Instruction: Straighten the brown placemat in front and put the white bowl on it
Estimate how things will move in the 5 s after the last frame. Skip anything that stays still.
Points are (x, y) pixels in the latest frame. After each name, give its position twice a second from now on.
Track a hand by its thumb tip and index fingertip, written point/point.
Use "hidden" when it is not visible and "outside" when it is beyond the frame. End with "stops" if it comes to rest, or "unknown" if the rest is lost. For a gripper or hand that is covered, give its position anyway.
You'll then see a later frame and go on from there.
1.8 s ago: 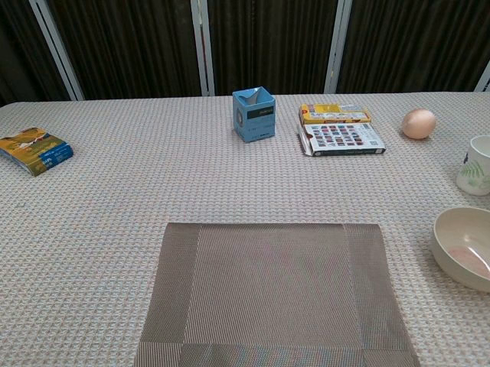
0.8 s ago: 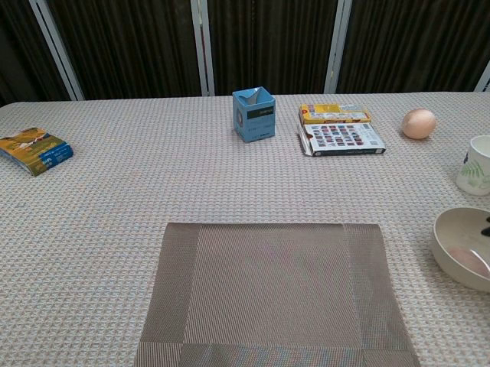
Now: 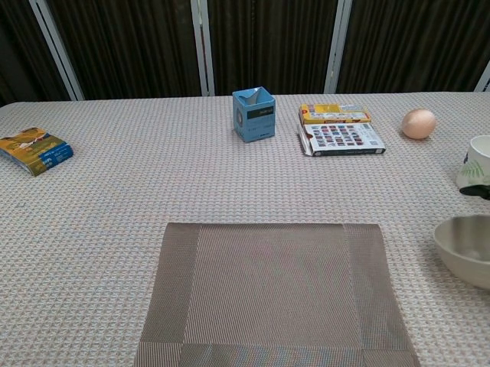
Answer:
white bowl: (476, 251) (476, 197) (426, 135) (425, 128) (434, 143) (437, 149) stops
left robot hand: outside outside outside outside outside outside outside (2, 297)/(83, 204) (91, 350)/(118, 334) (106, 360)/(132, 352) (121, 365)/(145, 365)
right robot hand: (488, 279)/(488, 252) (487, 243)/(487, 214) (430, 172)/(436, 151) (435, 156)/(433, 134) (430, 161)/(422, 114) (463, 139)/(440, 61) outside outside outside outside outside

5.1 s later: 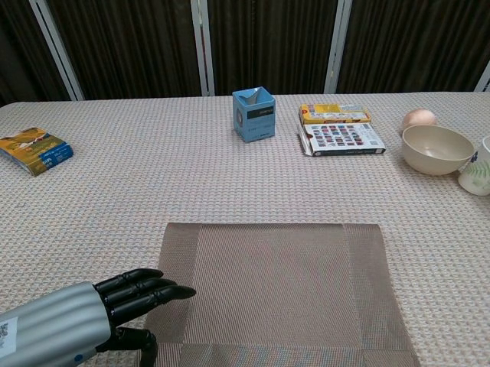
brown placemat: (274, 297) (275, 297) (278, 295) (280, 295) (280, 295) (279, 289) (272, 271) (254, 234) (228, 234) (217, 237) (217, 237)
left robot hand: (122, 365)/(146, 365) (132, 365)/(153, 365) (145, 365)/(162, 365) (153, 365)/(168, 365) (154, 365)/(167, 365) (158, 336)/(168, 336) (182, 198)/(191, 194) (141, 117)/(147, 109) (81, 136)/(92, 80) outside outside

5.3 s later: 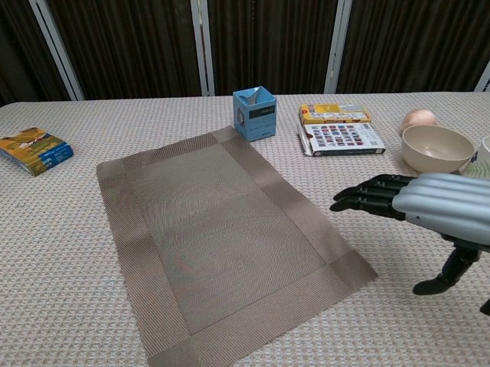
brown placemat: (217, 237) (217, 237) (217, 237) (210, 234) (207, 232) (206, 232) (206, 232) (206, 232) (207, 233) (227, 240) (279, 253)
right robot hand: (416, 290)/(332, 208) (385, 287)/(306, 210) (370, 285)/(296, 216) (357, 275)/(289, 202) (348, 264)/(287, 195) (340, 255)/(285, 196) (329, 245)/(287, 206) (334, 250)/(309, 237) (340, 254)/(330, 254) (367, 248)/(361, 253) (431, 231)/(422, 233)

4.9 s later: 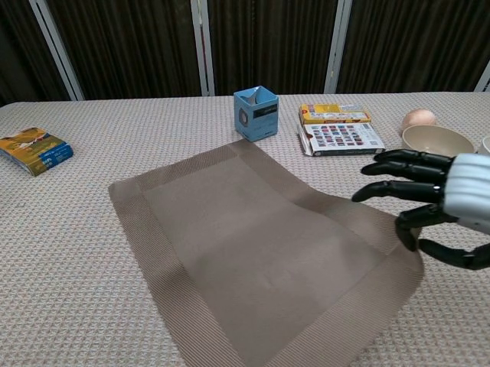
brown placemat: (265, 254) (337, 249) (318, 237) (304, 237) (299, 245) stops
left robot hand: outside outside outside outside outside (76, 243)/(128, 184) (111, 259)/(157, 213) (119, 257)/(162, 216) (128, 251)/(172, 214) (139, 245)/(175, 218) (154, 233)/(166, 230)
right robot hand: (421, 244)/(413, 248) (469, 179)/(459, 173) (419, 142)/(393, 135) (431, 117)/(366, 86) (479, 101)/(420, 9) outside outside outside outside outside outside

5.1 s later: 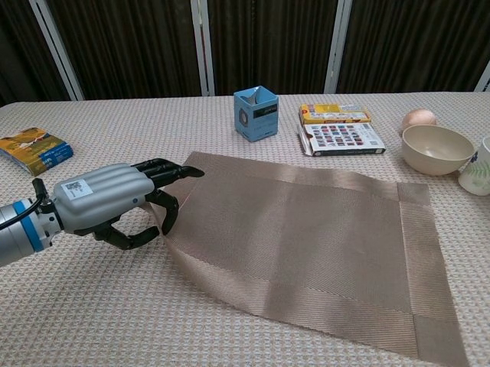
white bowl: (437, 149) (437, 149) (437, 149) (437, 149) (437, 149) (437, 149) (437, 149) (437, 149) (437, 149) (434, 145) (399, 120)
brown placemat: (299, 246) (289, 261) (258, 274) (234, 279) (225, 281) stops
left robot hand: (157, 231)/(165, 232) (144, 261)/(152, 264) (105, 305)/(114, 308) (76, 323)/(84, 328) (42, 273)/(65, 249) (0, 183)/(47, 110) outside outside outside outside outside
right robot hand: outside outside outside outside outside outside (488, 145)/(465, 71) (457, 176)/(426, 108) (460, 187)/(441, 147) (441, 171)/(440, 155) (411, 151)/(412, 135)

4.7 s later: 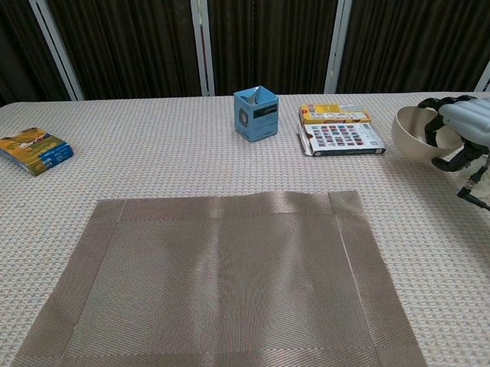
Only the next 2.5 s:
white bowl: (427, 135) (381, 110) (269, 164) (215, 217) (219, 239) (219, 245)
right robot hand: (433, 161)/(434, 146) (397, 144)/(397, 127) (305, 196)/(302, 185) (259, 238)/(254, 231) (267, 262)/(216, 240) (345, 206)/(266, 134)

